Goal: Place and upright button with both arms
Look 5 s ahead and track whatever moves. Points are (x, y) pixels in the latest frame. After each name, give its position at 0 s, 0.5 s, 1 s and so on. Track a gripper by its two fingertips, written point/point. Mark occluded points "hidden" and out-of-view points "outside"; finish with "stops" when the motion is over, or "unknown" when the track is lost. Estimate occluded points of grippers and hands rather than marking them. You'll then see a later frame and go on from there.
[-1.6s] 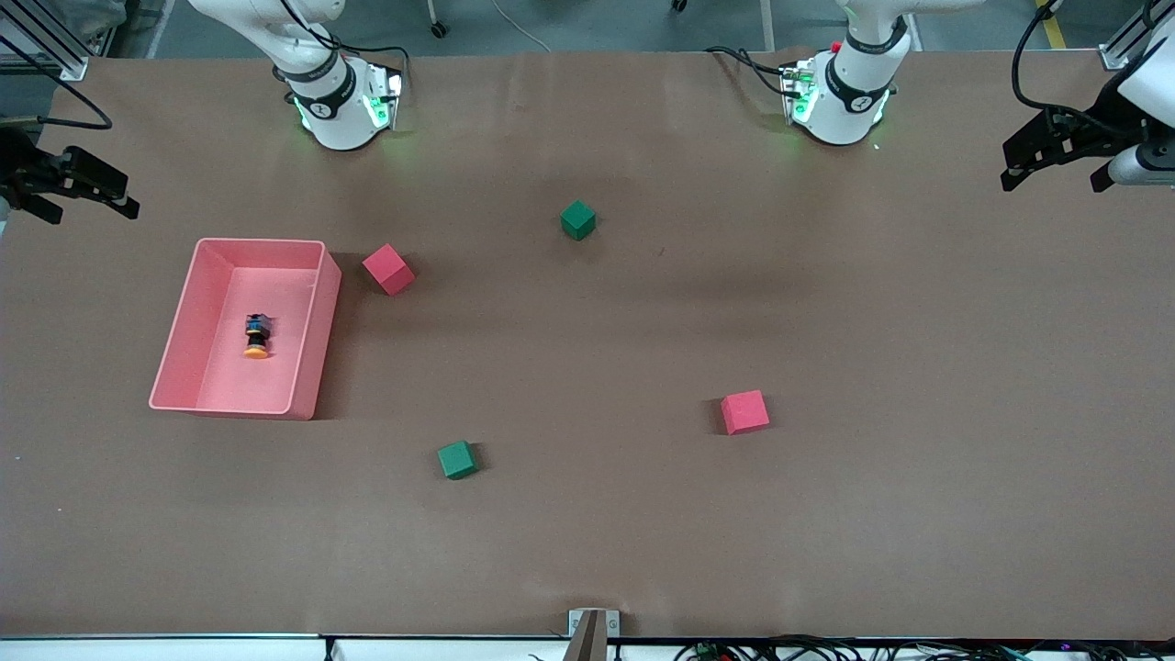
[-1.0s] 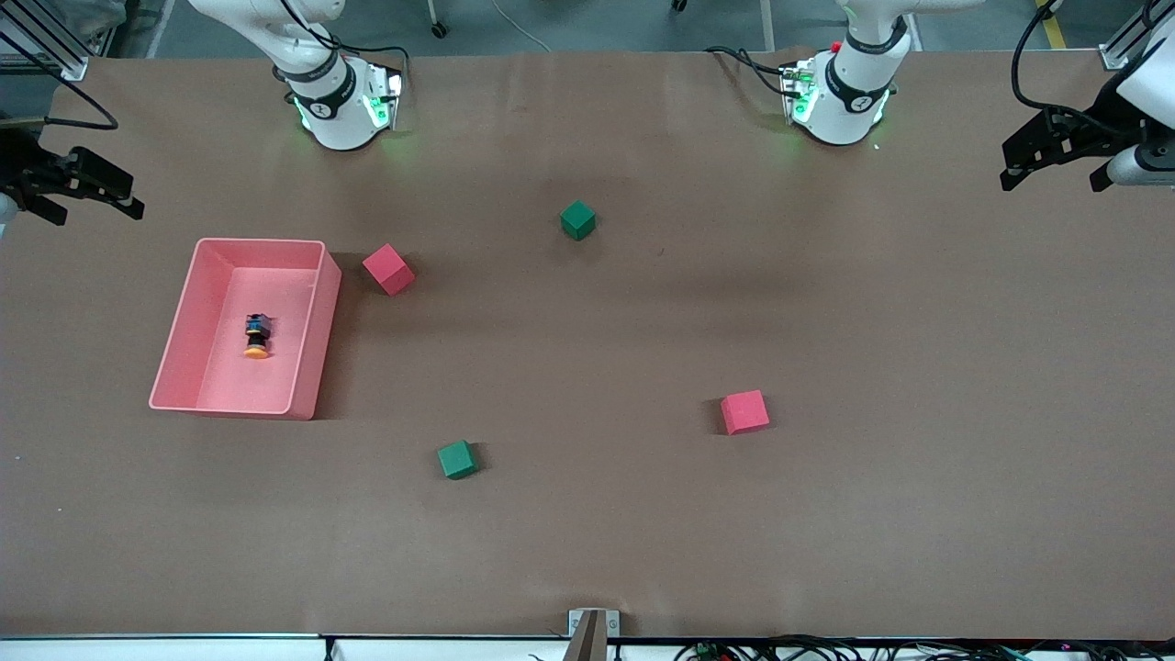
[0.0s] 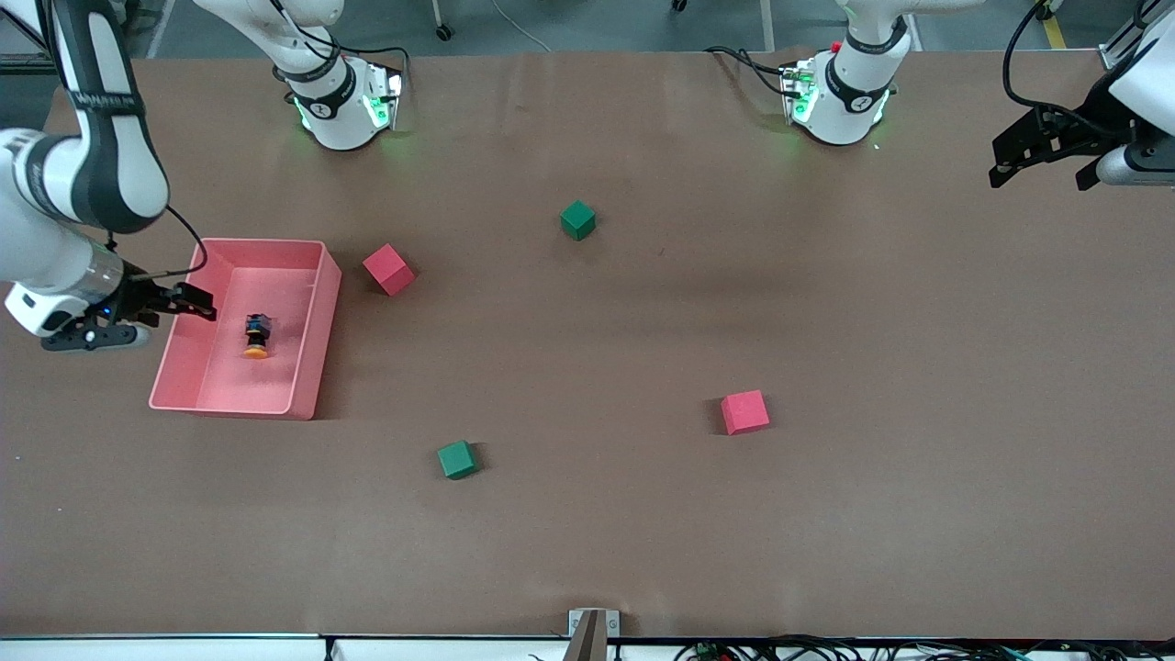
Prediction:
black push button with orange cap: (257, 336) (257, 336) (255, 336) (246, 338) (230, 336) (247, 324) (370, 308) (500, 339) (549, 344) (583, 344) (596, 346)
robot's right gripper: (159, 321)/(212, 316) (204, 339)/(251, 331) (226, 350)/(270, 343) (244, 351)/(260, 348) (237, 349)/(242, 348) (239, 333)/(243, 332) (370, 314)/(374, 314) (510, 341)/(514, 341) (570, 360)/(574, 359) (586, 351)/(590, 351) (599, 359)/(604, 358)

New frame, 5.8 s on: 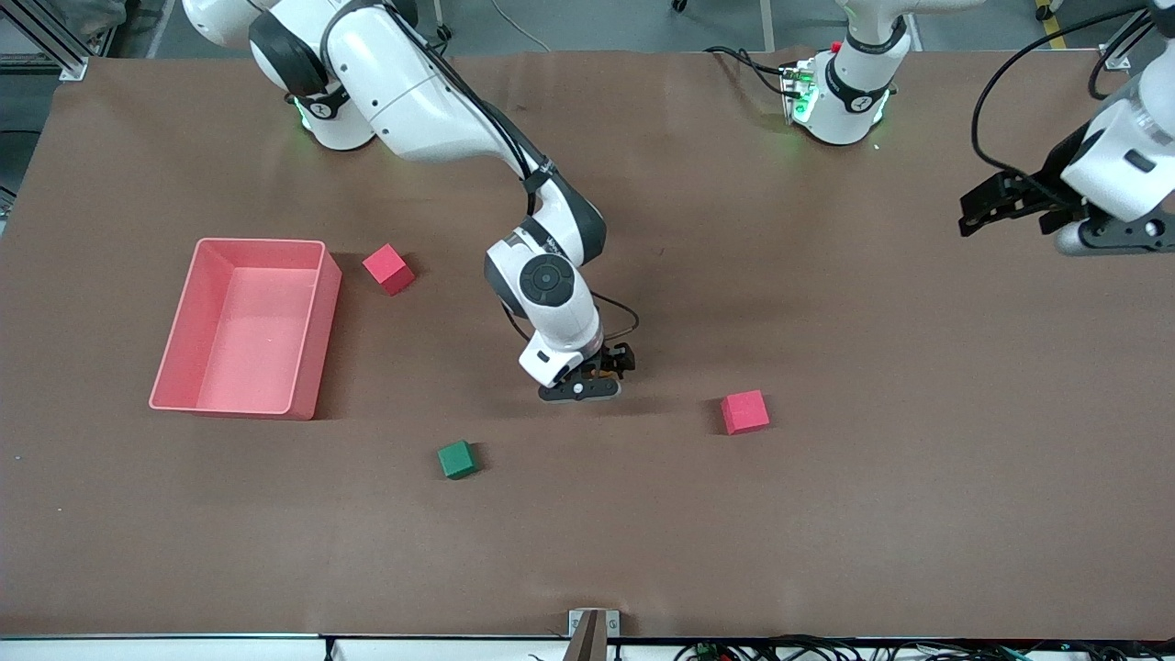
robot's left gripper: (963, 232)/(1036, 229) (889, 277)/(957, 270) (835, 317)/(898, 309) (753, 351)/(809, 341) (681, 361)/(732, 350) (624, 363)/(675, 354) (582, 356)/(631, 350) (574, 359)/(621, 354) (573, 355)/(611, 352) (583, 360)/(611, 357) (590, 365)/(606, 362)
robot's right gripper: (570, 379)/(617, 375) (514, 384)/(568, 385) (384, 361)/(448, 364) (144, 328)/(213, 324) (35, 256)/(109, 253) (24, 240)/(98, 237) (13, 241)/(90, 238) stops

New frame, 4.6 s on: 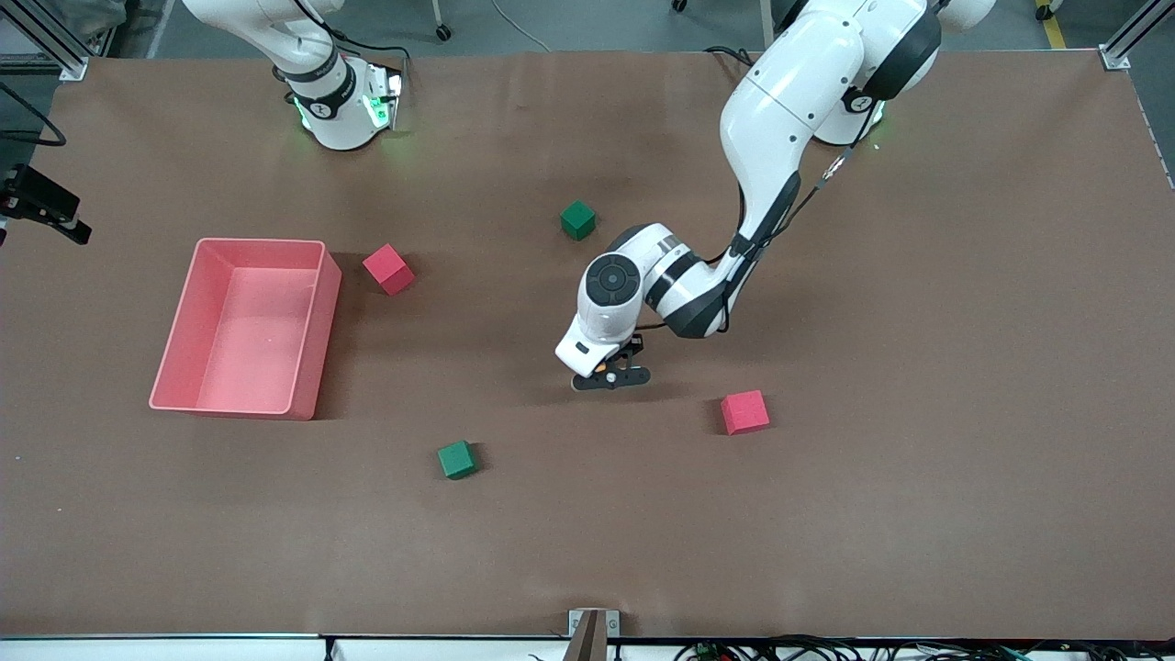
robot's left gripper: (588, 361)/(607, 359) (590, 366)/(605, 363) (612, 363)/(628, 355) (708, 355)/(722, 340) (803, 345)/(814, 327) (897, 353)/(903, 334) (978, 372)/(980, 353) (1021, 391)/(1019, 373) (1054, 401)/(1051, 383) stops
robot's right gripper: (5, 240)/(83, 237) (3, 240)/(83, 238) (3, 241)/(82, 239) (5, 241)/(83, 239) (17, 240)/(95, 236) (28, 238)/(105, 233) stops

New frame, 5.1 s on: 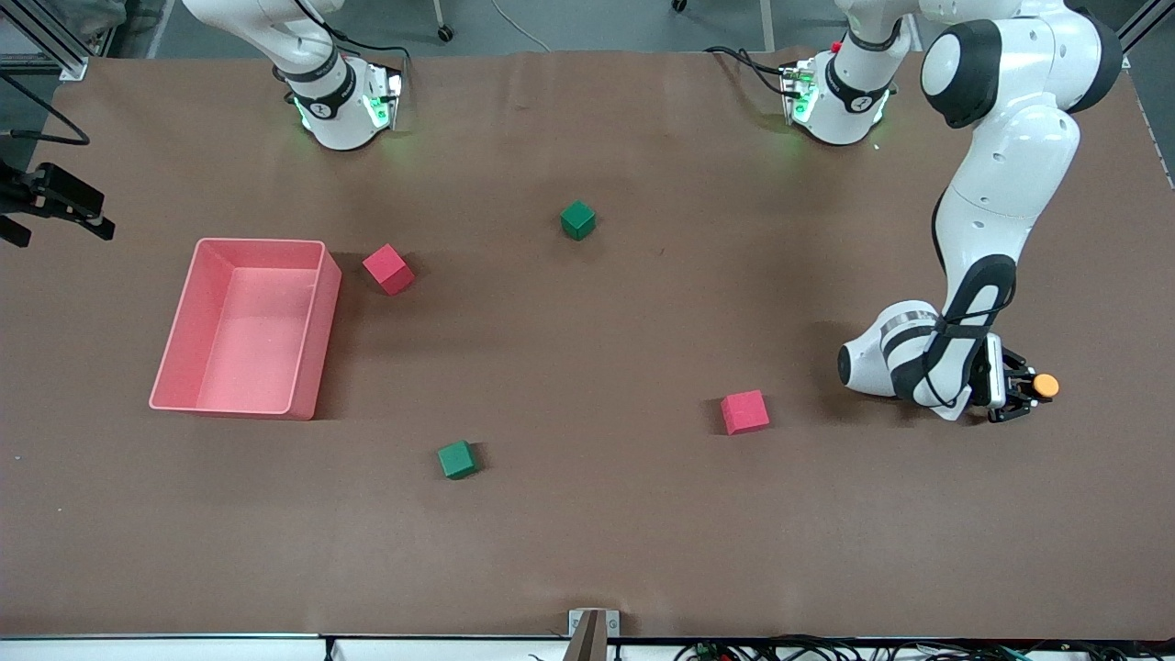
robot's left gripper: (1050, 400)/(1048, 380) (1046, 413)/(1041, 365) (1052, 409)/(1049, 360) (1073, 413)/(1071, 361) (1087, 419)/(1090, 362) (1075, 407)/(1098, 348) (1051, 374)/(1106, 325) (1027, 338)/(1094, 301) (1015, 316)/(1082, 289) (1021, 280)/(1096, 267) (1010, 260)/(1087, 255)
robot's right gripper: (31, 239)/(108, 233) (31, 239)/(108, 233) (31, 238)/(109, 232) (34, 235)/(110, 229) (33, 235)/(110, 228) (30, 235)/(107, 228) (16, 236)/(94, 226) (7, 237)/(87, 227) outside/(79, 226) outside/(70, 223) outside/(71, 210)

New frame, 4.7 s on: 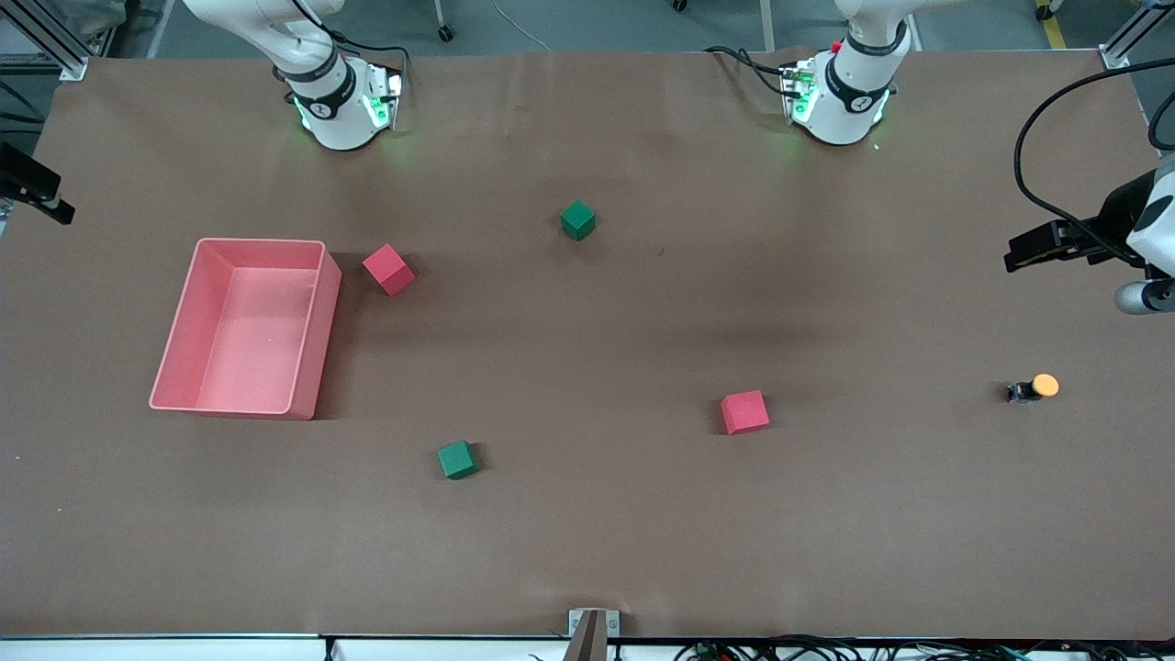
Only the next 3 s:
robot's left gripper: (1010, 266)/(1085, 259) (1015, 247)/(1092, 242) (1011, 246)/(1089, 241) (1005, 238)/(1083, 234) (1002, 222)/(1082, 217) (1007, 194)/(1088, 189) (1005, 186)/(1087, 182)
robot's right gripper: outside/(68, 217) outside/(73, 208) (4, 214)/(85, 209) (14, 218)/(93, 213) stops

